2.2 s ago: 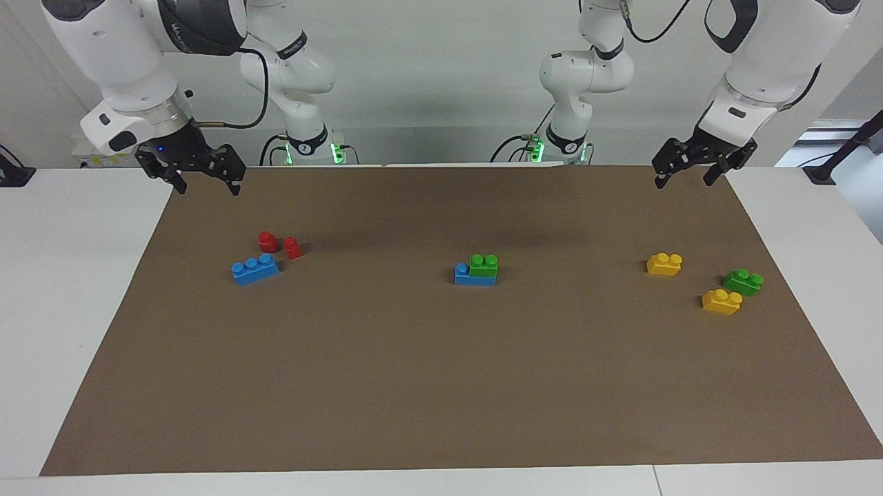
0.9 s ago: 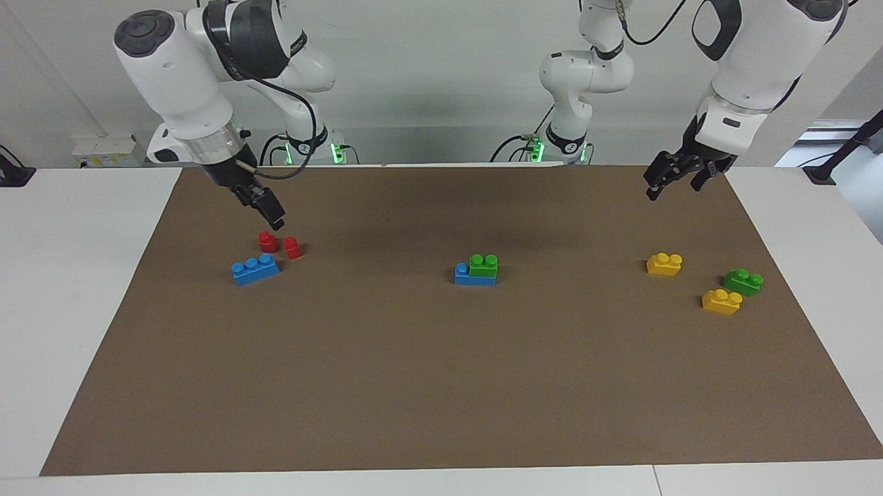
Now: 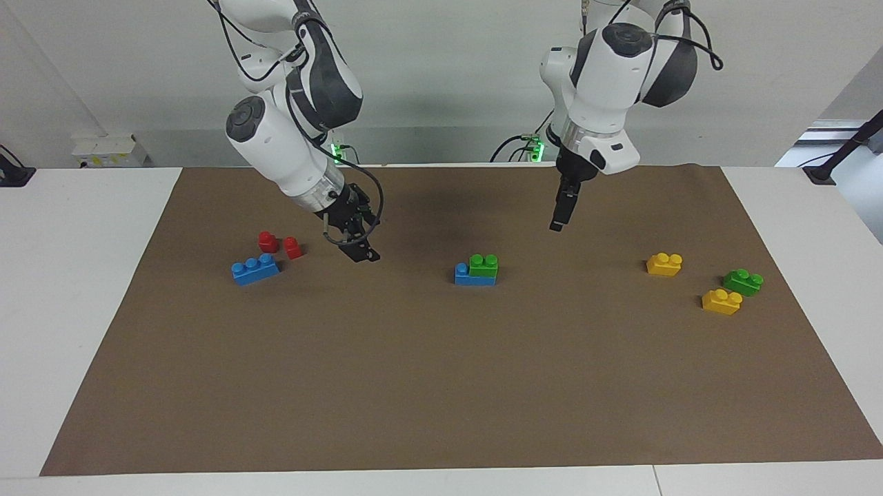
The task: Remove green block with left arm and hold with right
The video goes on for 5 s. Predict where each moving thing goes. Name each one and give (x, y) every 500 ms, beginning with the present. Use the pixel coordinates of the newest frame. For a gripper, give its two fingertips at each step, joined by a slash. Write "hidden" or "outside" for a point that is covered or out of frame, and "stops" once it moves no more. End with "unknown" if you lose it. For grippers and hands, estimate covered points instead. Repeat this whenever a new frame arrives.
green block: (483, 266) (483, 266) (483, 266) (483, 266) (483, 266) (483, 266) (483, 266) (483, 266) (498, 253) (565, 253) (603, 261)
long blue block: (476, 276) (476, 276) (476, 276) (476, 276) (476, 276) (476, 276) (476, 276) (476, 276) (476, 276) (429, 282) (366, 282)
robot's left gripper: (555, 229)/(559, 201) (518, 253)/(510, 223) (505, 266)/(495, 235) (500, 272)/(490, 241) (494, 278)/(485, 247) (495, 278)/(485, 248) (495, 278)/(488, 253) (491, 273)/(487, 262) (507, 261)/(503, 250) (572, 261)/(570, 249) (641, 271)/(642, 259)
robot's right gripper: (379, 228)/(379, 260) (410, 243)/(410, 273) (434, 248)/(435, 278) (446, 254)/(447, 285) (457, 260)/(457, 288) (459, 272)/(459, 283) (458, 272)/(459, 283) (458, 272)/(458, 283) (459, 273)/(459, 284) (417, 279)/(417, 292) (290, 280)/(290, 293)

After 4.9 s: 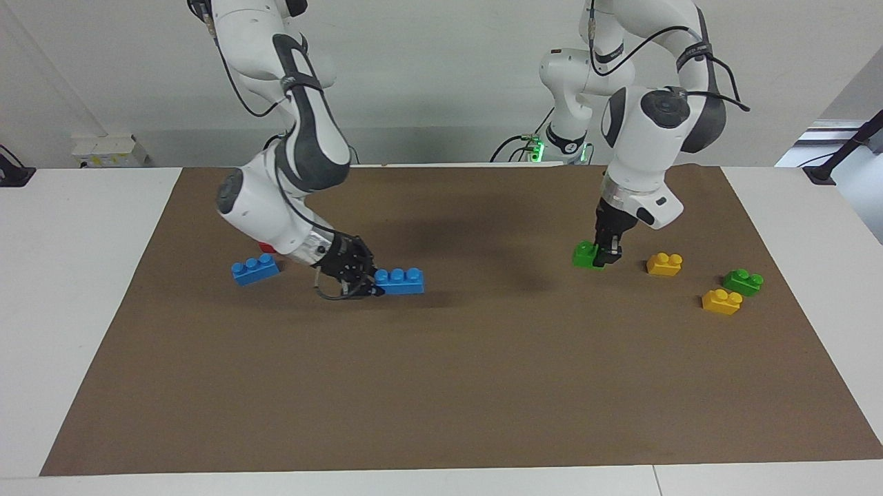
green block: (589, 255) (641, 278) (646, 292) (643, 303) stops
long blue block: (399, 282) (280, 281) (284, 292) (289, 299) stops
robot's left gripper: (630, 268)/(630, 256) (651, 291)/(653, 280) (654, 307)/(656, 296) (651, 313)/(654, 302) (654, 316)/(657, 303) (656, 322)/(662, 294) (673, 304)/(683, 276) (681, 259)/(709, 241) (678, 201)/(718, 192) (664, 189)/(707, 183) (665, 183)/(709, 179)
robot's right gripper: (317, 280)/(316, 293) (266, 281)/(265, 294) (272, 294)/(271, 306) (275, 299)/(273, 311) (278, 297)/(277, 312) (259, 273)/(261, 304) (214, 218)/(241, 236) (192, 167)/(238, 173) (185, 178)/(233, 183) stops

